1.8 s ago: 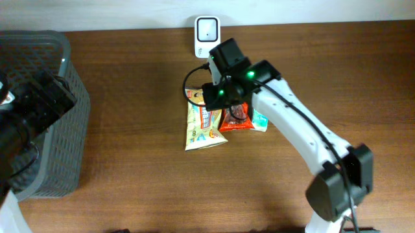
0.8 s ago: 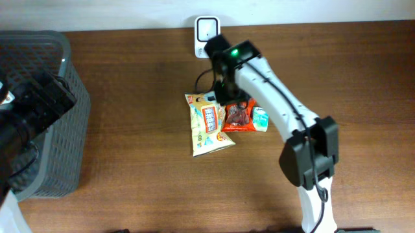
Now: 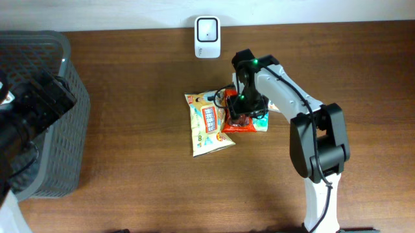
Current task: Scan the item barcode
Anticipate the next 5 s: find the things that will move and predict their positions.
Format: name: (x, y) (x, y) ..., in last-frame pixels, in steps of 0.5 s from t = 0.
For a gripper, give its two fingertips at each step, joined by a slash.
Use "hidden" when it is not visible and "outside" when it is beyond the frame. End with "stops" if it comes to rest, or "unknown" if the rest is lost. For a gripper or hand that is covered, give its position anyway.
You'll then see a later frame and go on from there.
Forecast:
red snack packet: (239, 112) (225, 64) (211, 17) (212, 11) (271, 22) (378, 62) hidden hidden hidden hidden hidden
robot's right gripper: (233, 120)/(250, 117) (235, 105)/(236, 105) (217, 22)/(217, 22) (209, 22)/(209, 22) (273, 5)/(273, 5) (400, 65)/(400, 65) outside (367, 41)/(387, 64) (247, 80)/(273, 77) (233, 112)/(254, 105) (257, 104)/(282, 99)

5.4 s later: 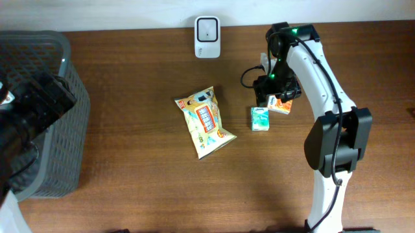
teal tissue pack: (260, 119) (260, 119) (260, 119) (260, 119) (252, 105) (234, 71) (216, 38) hidden (265, 17) (385, 78) hidden
robot's right gripper: (259, 105)/(281, 102) (262, 119)/(282, 116) (263, 116)/(278, 116) (260, 120)/(272, 120) (259, 117)/(260, 117) (251, 49)/(251, 49) (219, 10)/(219, 10) (215, 24)/(215, 24) (282, 14)/(282, 14) (393, 74)/(393, 74) (413, 85)/outside

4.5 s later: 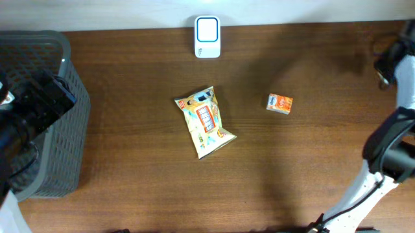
teal tissue pack: (385, 78) hidden hidden hidden (406, 104) stops
orange tissue pack: (279, 104) (279, 104) (279, 104) (277, 102) (274, 100) (272, 98) (273, 95) (276, 91) (275, 90) (268, 86) (247, 65)
robot's right gripper: (393, 74)/(393, 74) (413, 85)/outside (366, 55)/(386, 78) (284, 92)/(301, 115) (281, 105)/(286, 118) (274, 96)/(278, 107) (273, 97)/(277, 107) (276, 89)/(281, 97) (277, 93)/(280, 98) (277, 87)/(277, 87) (243, 63)/(243, 63)

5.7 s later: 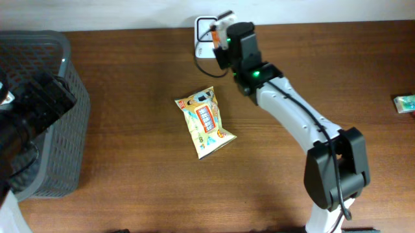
orange tissue pack: (217, 37) (212, 31) (212, 30) (214, 31) (251, 34) hidden hidden (403, 121) stops
robot's right gripper: (226, 34)/(226, 34) (218, 26)/(218, 26) (213, 33)/(213, 33) (221, 32)/(221, 32) (259, 15)/(260, 15) (378, 65)/(378, 65) outside (414, 96)/outside (306, 43)/(330, 55) (199, 97)/(222, 85) (195, 126)/(212, 112)

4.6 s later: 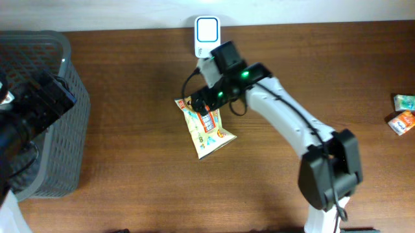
yellow snack bag: (205, 122) (204, 116) (202, 103) (200, 89) (193, 87) (191, 61) (201, 30) (262, 31) (357, 52) (394, 96) (392, 85)
robot's right gripper: (194, 106)/(216, 92) (197, 127)/(214, 114) (205, 120)/(205, 120) (199, 83)/(199, 83) (187, 87)/(187, 87) (188, 66)/(188, 66) (208, 2)/(209, 2) (214, 9)/(214, 8) (362, 32)/(362, 32) (407, 67)/outside (391, 38)/outside

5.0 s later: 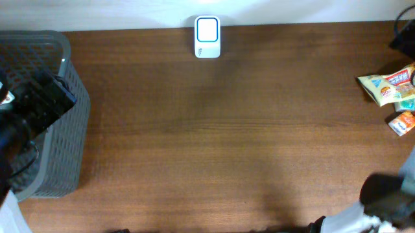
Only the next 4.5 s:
robot's right gripper: (391, 38)/outside (325, 68)/(364, 78) (314, 130)/(351, 138) (313, 130)/(349, 140) (298, 115)/(333, 115) (286, 125)/(321, 115) (290, 140)/(326, 133) (299, 140)/(334, 140) stops

